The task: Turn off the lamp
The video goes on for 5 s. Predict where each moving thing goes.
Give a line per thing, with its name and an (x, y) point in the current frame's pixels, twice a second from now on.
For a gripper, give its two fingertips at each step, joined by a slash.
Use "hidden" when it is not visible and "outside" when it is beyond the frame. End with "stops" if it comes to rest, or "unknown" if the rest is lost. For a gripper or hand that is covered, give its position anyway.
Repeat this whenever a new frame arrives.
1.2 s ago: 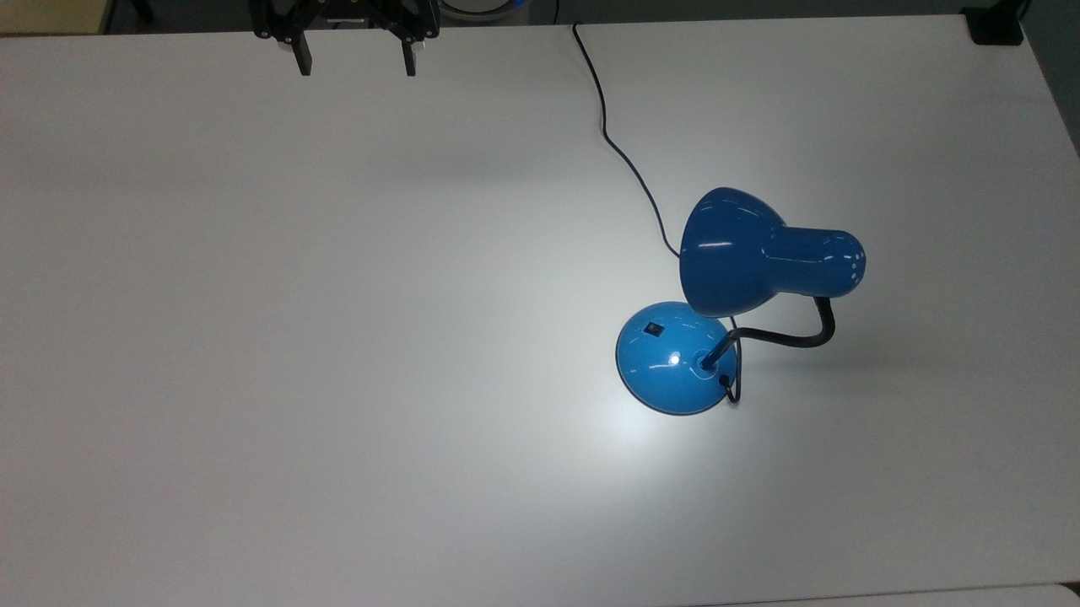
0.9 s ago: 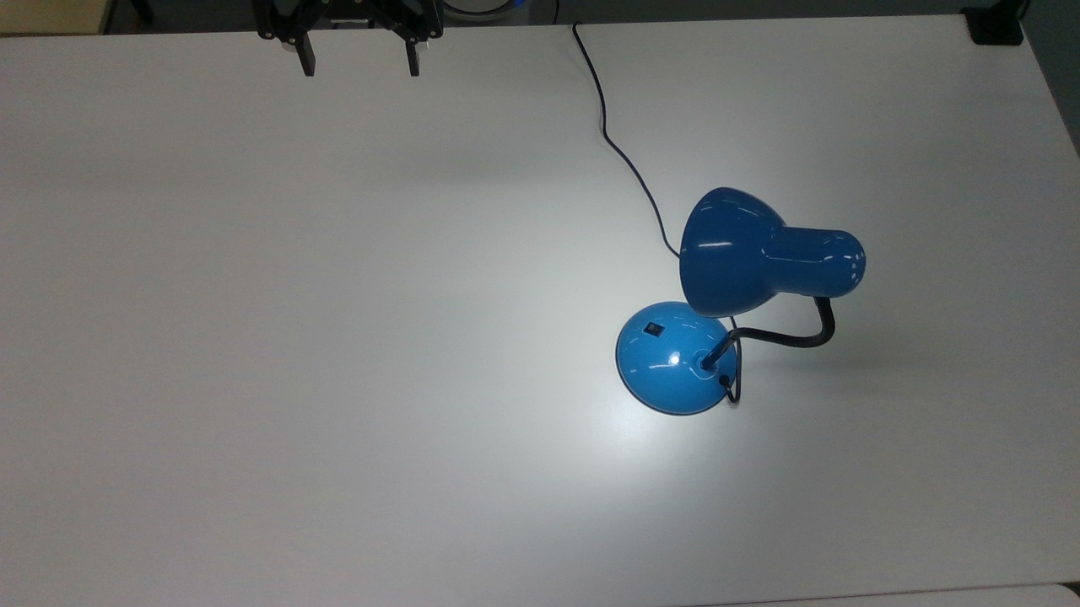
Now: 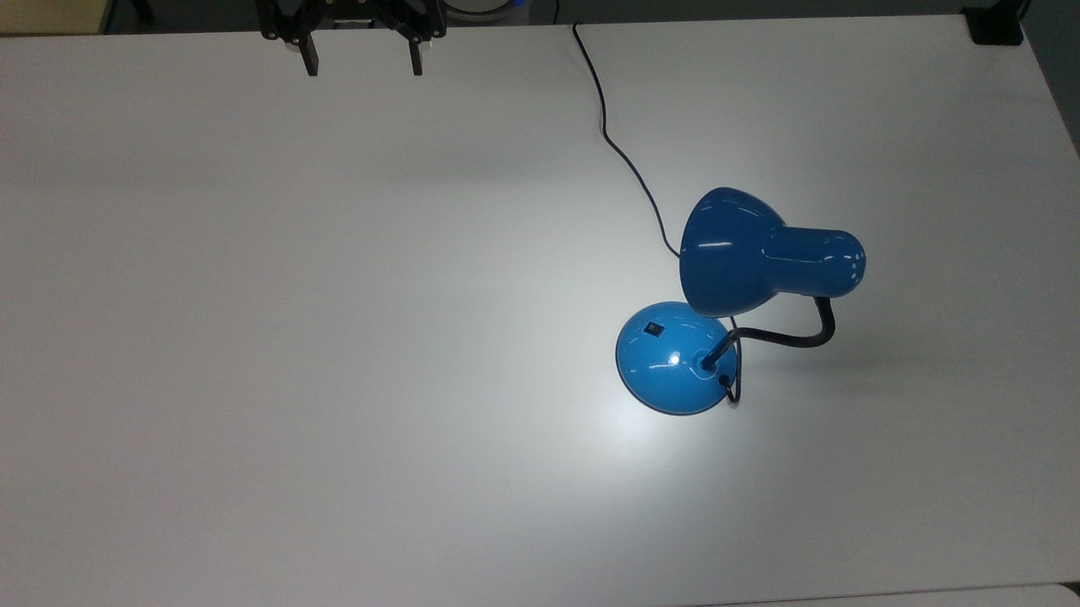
gripper: (320, 69)/(413, 69) (323, 77)/(412, 60) (374, 108)/(451, 84) (500, 184)/(509, 183) (591, 269)/(591, 269) (634, 297)/(635, 297) (650, 323)/(650, 323) (649, 326)/(650, 326) (657, 334)/(657, 334) stops

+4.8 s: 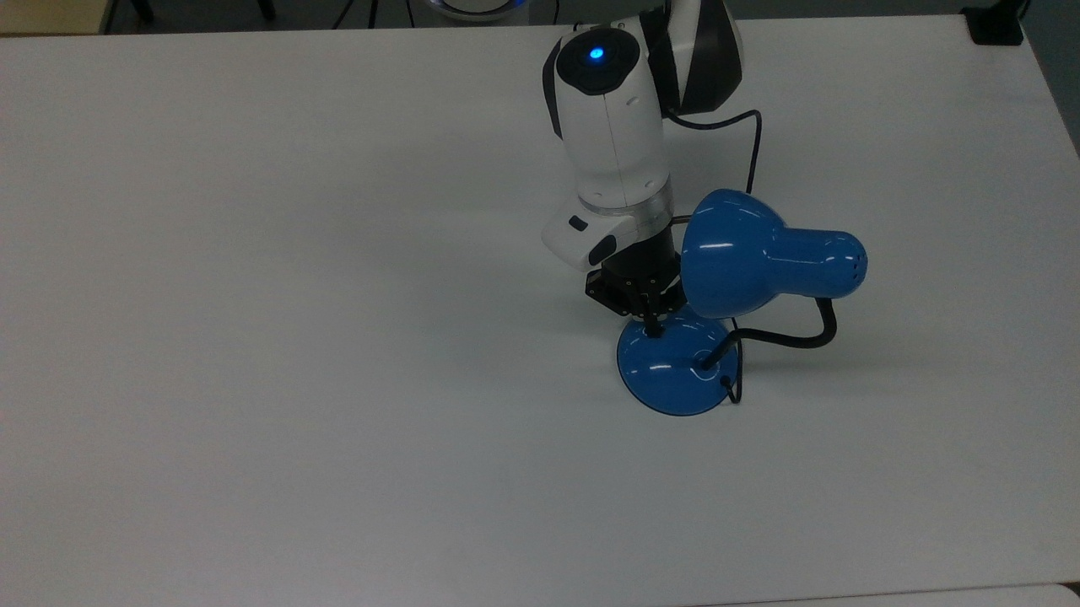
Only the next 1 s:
gripper: (655, 334)/(656, 334) (636, 322)/(636, 322) (560, 234)/(574, 234)

